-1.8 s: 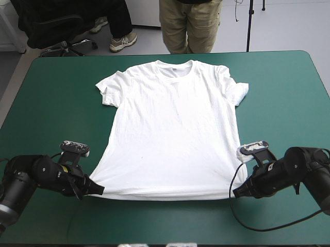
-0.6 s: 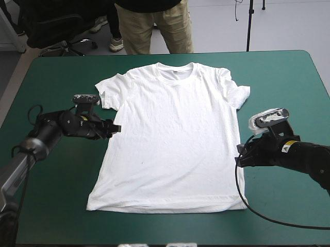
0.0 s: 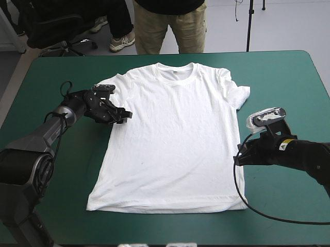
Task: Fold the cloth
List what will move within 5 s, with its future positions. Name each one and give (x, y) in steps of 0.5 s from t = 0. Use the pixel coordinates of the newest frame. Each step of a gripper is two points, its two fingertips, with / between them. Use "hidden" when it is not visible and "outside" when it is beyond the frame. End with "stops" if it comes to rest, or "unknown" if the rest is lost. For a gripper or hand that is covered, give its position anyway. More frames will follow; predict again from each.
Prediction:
white t-shirt: (171, 139) (171, 139) (171, 139) (172, 136) (172, 134) (172, 131) (171, 108) (167, 74) (165, 57) (170, 81) (175, 119)
left gripper: (114, 113)/(119, 125) (117, 119)/(118, 121) (116, 119)/(118, 121) (115, 111)/(117, 113) (114, 104)/(116, 106) (113, 96)/(115, 98) (90, 65)/(92, 67) (83, 27)/(86, 29) (92, 29)/(94, 31) (104, 79)/(107, 81) (102, 132)/(104, 134)
right gripper: (241, 153)/(257, 145) (237, 145)/(249, 135) (228, 123)/(232, 111) (231, 115)/(234, 107) (233, 108)/(236, 103) (236, 100)/(238, 98) (256, 73)/(259, 71) (255, 39)/(257, 37) (239, 44)/(242, 42) (237, 82)/(239, 80) (246, 139)/(248, 137)

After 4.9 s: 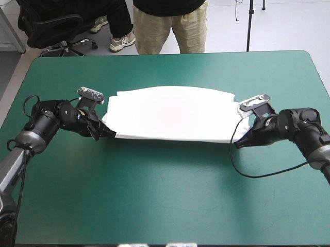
white t-shirt: (175, 115) (173, 134) (173, 143) stops
left gripper: (102, 126)/(104, 128) (100, 156)/(102, 158) (95, 154)/(104, 158) (92, 139)/(105, 146) (92, 137)/(105, 143) (93, 137)/(106, 143) (93, 138)/(106, 144) (93, 142)/(105, 149) (93, 147)/(103, 155) (94, 151)/(100, 160) (95, 145)/(97, 147)
right gripper: (246, 133)/(248, 131) (245, 161)/(247, 159) (253, 154)/(262, 149) (253, 132)/(263, 123) (244, 128)/(249, 117) (238, 125)/(241, 118) (234, 119)/(236, 116) (215, 130)/(217, 128) (212, 132)/(216, 126) (214, 128)/(222, 117) (214, 130)/(223, 118)

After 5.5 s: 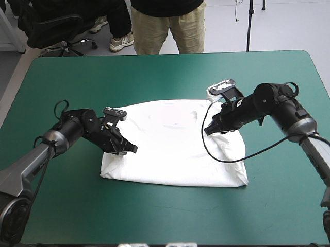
white t-shirt: (173, 144) (173, 144) (173, 144) (173, 144) (173, 144) (173, 144) (173, 144) (173, 138) (173, 133) (172, 128) (171, 127)
left gripper: (122, 152)/(124, 153) (112, 159)/(117, 165) (101, 166)/(109, 176) (102, 169)/(109, 179) (105, 171)/(110, 179) (107, 173)/(110, 178) (109, 175)/(110, 177) (107, 156)/(109, 158) (106, 136)/(108, 138) (104, 117)/(106, 119) (117, 111)/(123, 114)
right gripper: (216, 132)/(224, 121) (225, 148)/(234, 136) (235, 163)/(245, 152) (241, 172)/(250, 160) (242, 177)/(249, 167) (241, 181)/(246, 174) (240, 186)/(242, 181) (238, 162)/(240, 159) (236, 139)/(238, 136) (234, 116)/(236, 114) (239, 113)/(242, 108)

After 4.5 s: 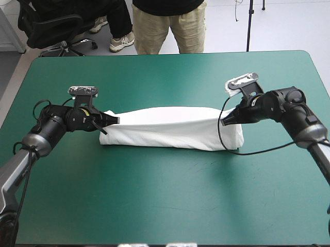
white t-shirt: (172, 128) (171, 127) (170, 125) (170, 125) (170, 125) (170, 125) (168, 123) (165, 121) (149, 118) (136, 118) (132, 119)
left gripper: (104, 117)/(106, 119) (117, 111)/(123, 114) (129, 104)/(139, 109) (148, 110)/(156, 114) (164, 126)/(167, 128) (165, 128)/(168, 129) (165, 127)/(168, 129) (153, 111)/(156, 113) (100, 94)/(106, 100) (70, 100)/(78, 108) (73, 100)/(81, 108)
right gripper: (234, 116)/(236, 114) (238, 113)/(242, 108) (243, 111)/(249, 102) (242, 114)/(248, 103) (232, 127)/(236, 115) (224, 131)/(227, 123) (222, 124)/(224, 121) (215, 113)/(217, 111) (176, 105)/(178, 103) (129, 107)/(131, 104) (107, 116)/(110, 111)

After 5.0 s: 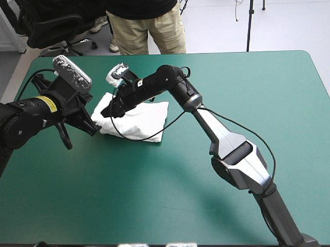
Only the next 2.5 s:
white t-shirt: (132, 119) (132, 119) (132, 119) (150, 118) (206, 119) (264, 125)
right gripper: (107, 116)/(109, 111) (140, 120)/(142, 111) (160, 125)/(163, 116) (180, 122)/(181, 119) (235, 123)/(236, 121) (291, 135)/(293, 132)

